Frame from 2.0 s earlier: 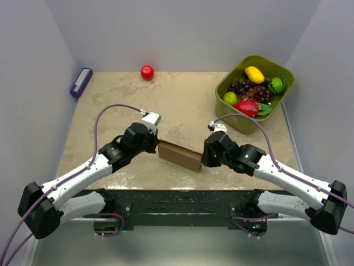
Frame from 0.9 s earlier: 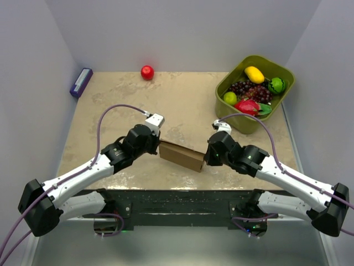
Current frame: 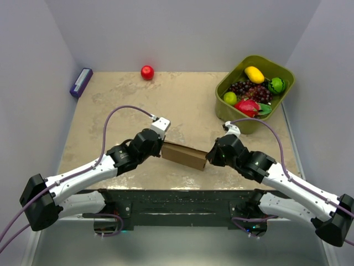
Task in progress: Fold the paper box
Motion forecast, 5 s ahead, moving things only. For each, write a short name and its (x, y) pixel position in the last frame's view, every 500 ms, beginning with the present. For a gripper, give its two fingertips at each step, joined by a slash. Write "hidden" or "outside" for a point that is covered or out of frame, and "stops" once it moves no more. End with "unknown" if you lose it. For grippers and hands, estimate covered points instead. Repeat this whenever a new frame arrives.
robot's right gripper: (207, 156)/(207, 156) (207, 156)/(207, 156) (209, 156)/(209, 156) (209, 155)/(209, 155) (210, 155)/(213, 155) (210, 152)/(215, 153) (208, 155)/(212, 155) (209, 154)/(210, 154) (209, 155)/(209, 155) (208, 157)/(209, 157) (213, 173)/(213, 173)

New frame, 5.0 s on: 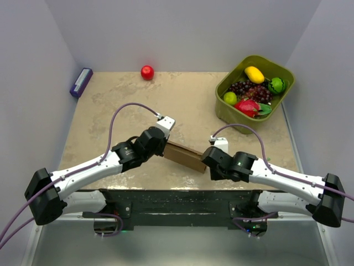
robot's left gripper: (164, 142)/(164, 142) (162, 142)/(168, 146) (160, 138)/(172, 145) (159, 129)/(171, 134) (158, 131)/(169, 134) (159, 133)/(169, 136) (159, 134)/(168, 137) (159, 138)/(168, 140) (161, 139)/(167, 141) stops
robot's right gripper: (214, 173)/(214, 173) (210, 170)/(214, 169) (201, 161)/(212, 161) (198, 152)/(213, 154) (200, 154)/(216, 157) (201, 154)/(217, 158) (200, 154)/(215, 158) (201, 155)/(213, 159) (201, 157)/(212, 161) (201, 153)/(215, 158) (207, 150)/(221, 155)

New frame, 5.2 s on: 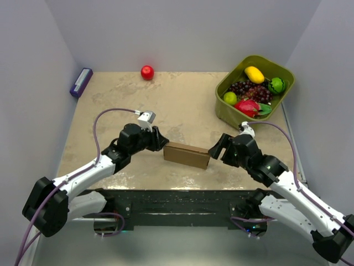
robot's left gripper: (163, 139)/(168, 140) (163, 139)/(168, 140) (163, 139)/(168, 140) (163, 139)/(168, 140) (163, 139)/(168, 140) (163, 139)/(167, 141) (163, 139)/(167, 141) (160, 132)/(172, 135) (159, 139)/(167, 142) (161, 142)/(166, 143) (162, 144)/(166, 144)
robot's right gripper: (210, 151)/(223, 156) (211, 151)/(224, 155) (211, 153)/(223, 157) (211, 155)/(220, 158) (210, 158)/(222, 162) (204, 147)/(217, 151) (206, 151)/(213, 153) stops

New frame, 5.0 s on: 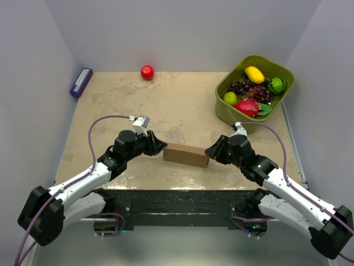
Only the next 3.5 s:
brown cardboard box: (186, 155) (186, 155) (186, 155) (186, 155) (182, 163) stops
robot's left gripper: (162, 144)/(166, 144) (163, 145)/(166, 145) (163, 145)/(166, 145) (170, 131)/(172, 131) (171, 139)/(172, 139) (165, 137)/(176, 141) (133, 122)/(148, 122) (115, 113)/(133, 115)
robot's right gripper: (207, 151)/(212, 153) (207, 151)/(212, 153) (208, 152)/(211, 153) (209, 142)/(212, 143) (205, 141)/(207, 141) (199, 142)/(213, 145) (213, 129)/(230, 133) (228, 116)/(247, 119)

